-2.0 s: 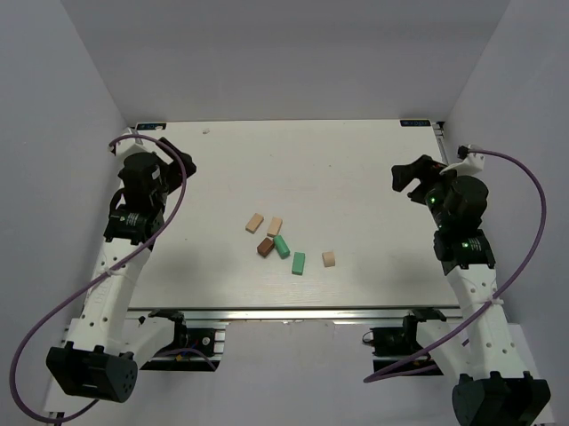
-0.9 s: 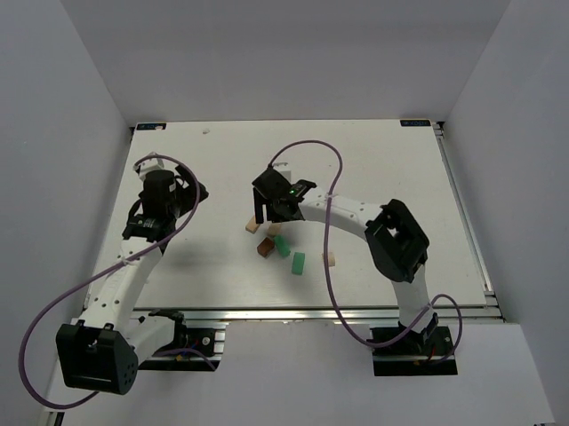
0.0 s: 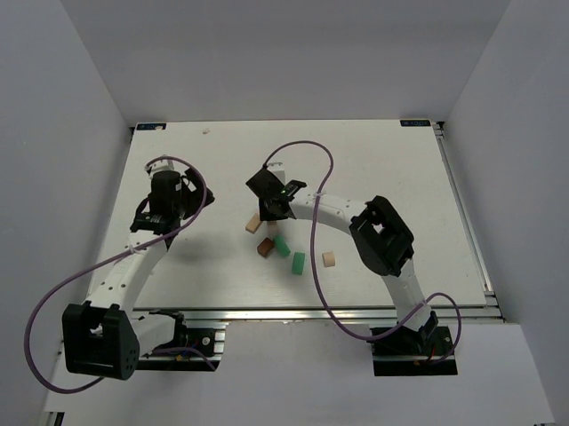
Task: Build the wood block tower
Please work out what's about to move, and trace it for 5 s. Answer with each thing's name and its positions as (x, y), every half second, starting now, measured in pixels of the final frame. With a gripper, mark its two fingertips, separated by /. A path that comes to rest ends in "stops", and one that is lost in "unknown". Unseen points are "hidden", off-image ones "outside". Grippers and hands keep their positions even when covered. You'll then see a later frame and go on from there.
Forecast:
tan rectangular wood block: (273, 227) (332, 181) (327, 194) stops
tan rectangular wood block: (254, 223) (254, 223) (254, 223) (254, 223) (254, 218) (287, 195) (308, 194) (308, 195) (311, 197) stops
robot's left gripper: (186, 206)/(210, 192) (220, 217)/(245, 212) (230, 221)/(256, 219) (236, 221)/(259, 222) (250, 217)/(259, 218) (294, 185)/(303, 185) (301, 195)/(310, 195) (302, 195)/(312, 195) (306, 196)/(315, 196) stops
robot's right gripper: (267, 215)/(277, 214) (327, 178)/(336, 179) (323, 195)/(332, 195) (320, 185)/(344, 185) (344, 202)/(370, 205) (368, 206)/(396, 214) (375, 209)/(402, 218) stops

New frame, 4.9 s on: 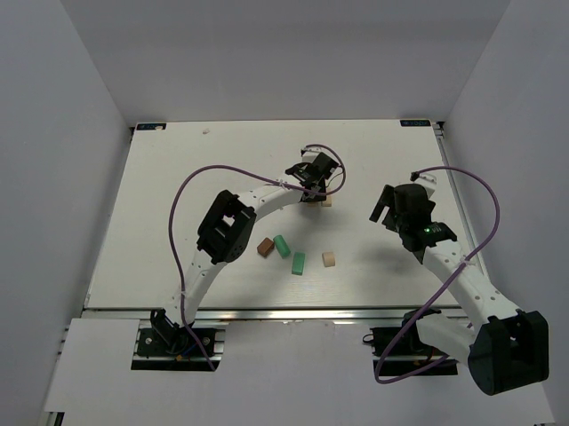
robot's left gripper: (306, 197)/(317, 196) (304, 195)/(319, 194) (278, 182)/(307, 179) (221, 213)/(250, 203) (200, 229)/(227, 215) (200, 234)/(226, 220) (197, 235)/(224, 222) (198, 235)/(225, 222) (199, 235)/(226, 223) (198, 234)/(225, 222) (195, 231)/(222, 218)
robot's right gripper: (378, 211)/(405, 221) (378, 210)/(405, 220) (357, 209)/(384, 211) (295, 211)/(308, 188) (289, 224)/(289, 197) (299, 245)/(286, 219) (284, 256)/(267, 234) (274, 260)/(258, 239) (269, 256)/(260, 244) (265, 252)/(260, 243) (269, 218)/(266, 208)

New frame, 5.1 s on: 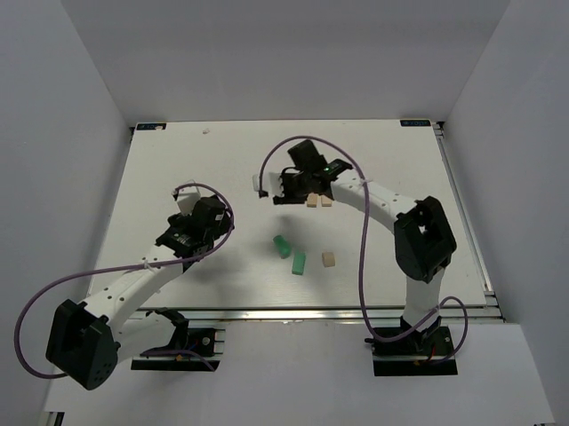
robot's left gripper: (195, 232)/(222, 219) (196, 226)/(223, 214) (196, 227)/(223, 214) (199, 227)/(226, 216) (201, 226)/(229, 215) (202, 226)/(229, 216) (202, 227)/(230, 217) (203, 226)/(230, 216) (202, 223)/(229, 212) (201, 232)/(227, 219) (205, 235)/(231, 222)
robot's right gripper: (283, 200)/(281, 190) (307, 184)/(307, 173) (315, 189)/(315, 179) (318, 195)/(318, 185) (319, 199)/(319, 190) (318, 198)/(318, 189) (317, 202)/(319, 184) (314, 199)/(317, 176) (310, 177)/(319, 149) (293, 215)/(304, 188) (292, 247)/(300, 221)

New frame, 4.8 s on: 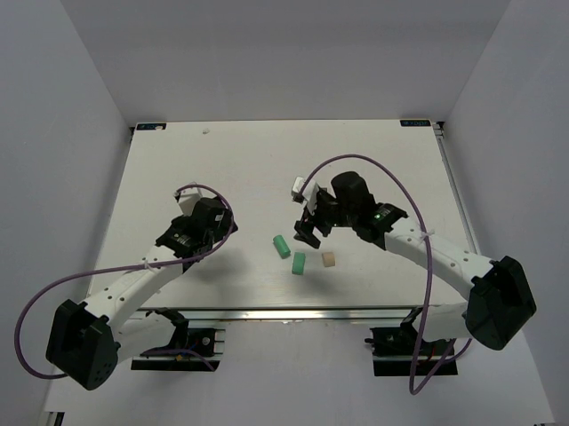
robot's right gripper: (293, 236)/(303, 210) (285, 243)/(294, 217) (287, 245)/(297, 219) (301, 267)/(310, 240) (305, 274)/(314, 248) (297, 272)/(304, 247) (295, 276)/(302, 251) (295, 271)/(302, 253) (292, 226)/(307, 212) (309, 193)/(329, 188) (312, 187)/(332, 185)

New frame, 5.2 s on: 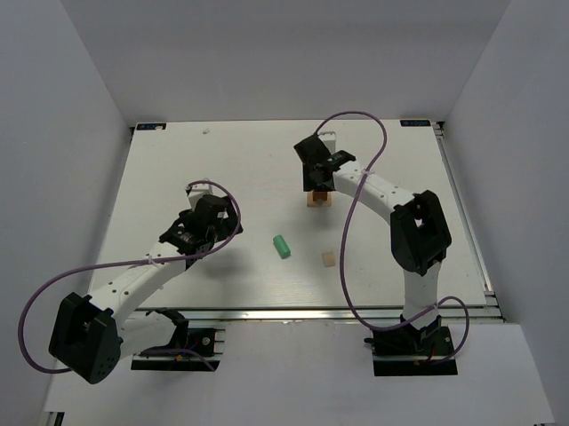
robot's left gripper: (208, 231)/(235, 222) (208, 231)/(235, 222) (208, 231)/(235, 223) (208, 231)/(235, 222) (208, 230)/(236, 221) (208, 228)/(236, 219) (208, 228)/(236, 219) (207, 225)/(234, 215) (248, 237)/(274, 230) (267, 250)/(292, 244) (275, 250)/(295, 244)
robot's right gripper: (315, 187)/(334, 186) (315, 190)/(334, 189) (313, 191)/(332, 190) (313, 191)/(332, 190) (312, 191)/(331, 191) (310, 192)/(336, 192) (307, 186)/(334, 186) (307, 200)/(333, 192) (313, 222)/(338, 214) (337, 221)/(366, 218) (345, 222)/(374, 221)

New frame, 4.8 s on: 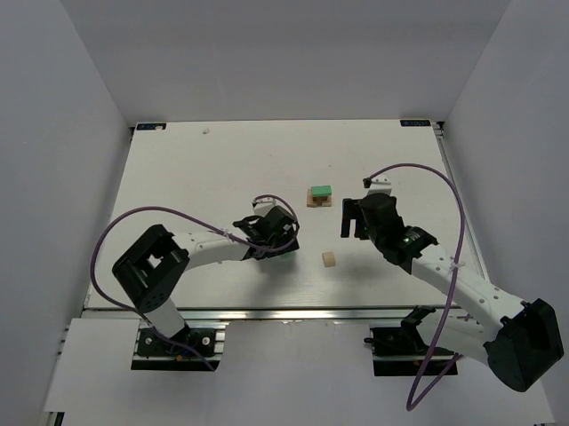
green cylinder block: (282, 247) (282, 247) (289, 242) (300, 241) (299, 245) (299, 245) (300, 240) (315, 202) (326, 182) hidden hidden
robot's left gripper: (271, 251)/(295, 245) (279, 246)/(290, 244) (283, 243)/(292, 245) (296, 241)/(302, 247) (295, 245)/(301, 252) (295, 245)/(301, 252) (293, 241)/(301, 250) (271, 227)/(295, 239) (238, 215)/(265, 213) stops
robot's right gripper: (344, 222)/(373, 220) (349, 222)/(378, 222) (330, 230)/(356, 225) (305, 244)/(320, 234) (299, 241)/(308, 235) (297, 241)/(304, 237) (299, 240)/(303, 237) (312, 189)/(320, 187) (328, 180)/(337, 177) (323, 183)/(331, 180) (319, 185)/(327, 181)

